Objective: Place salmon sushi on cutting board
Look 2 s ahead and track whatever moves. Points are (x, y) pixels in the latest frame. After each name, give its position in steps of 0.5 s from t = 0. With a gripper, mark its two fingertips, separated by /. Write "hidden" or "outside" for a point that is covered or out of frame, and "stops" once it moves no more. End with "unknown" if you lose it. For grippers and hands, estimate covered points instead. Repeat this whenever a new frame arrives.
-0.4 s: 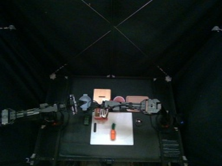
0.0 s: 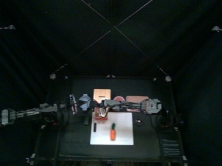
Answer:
salmon sushi: (99, 112) (99, 111) (110, 115) (121, 119) (127, 122)
right gripper: (99, 114)/(99, 110) (99, 113)/(100, 108) (110, 117)/(110, 113) (120, 121)/(121, 117) (126, 124)/(128, 120)

